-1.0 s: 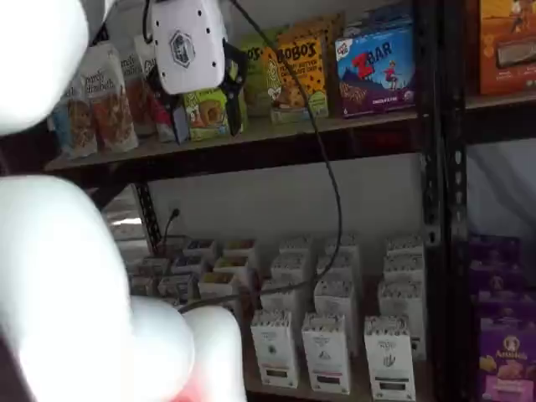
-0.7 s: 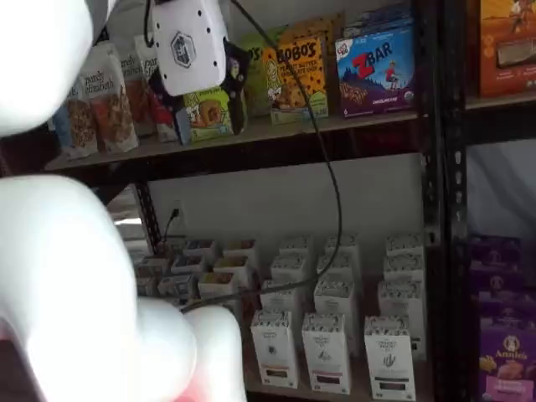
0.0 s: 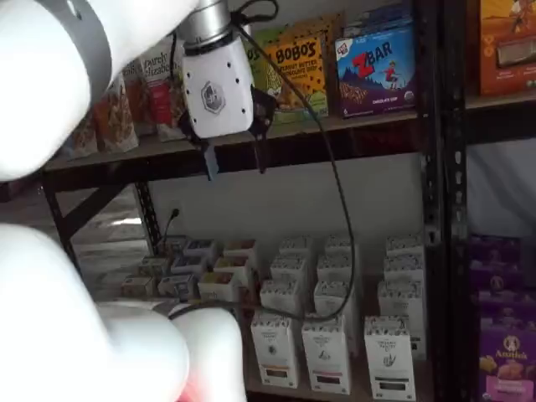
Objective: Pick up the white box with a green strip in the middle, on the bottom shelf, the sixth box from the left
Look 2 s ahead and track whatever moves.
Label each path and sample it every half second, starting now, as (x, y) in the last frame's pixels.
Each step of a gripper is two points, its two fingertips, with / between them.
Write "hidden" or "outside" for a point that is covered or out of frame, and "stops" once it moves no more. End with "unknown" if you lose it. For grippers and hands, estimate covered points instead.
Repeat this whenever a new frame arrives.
gripper: (216, 171)/(263, 165) (241, 234)/(285, 233) (275, 287)/(315, 285) (294, 313)/(334, 311) (311, 329)/(348, 327)

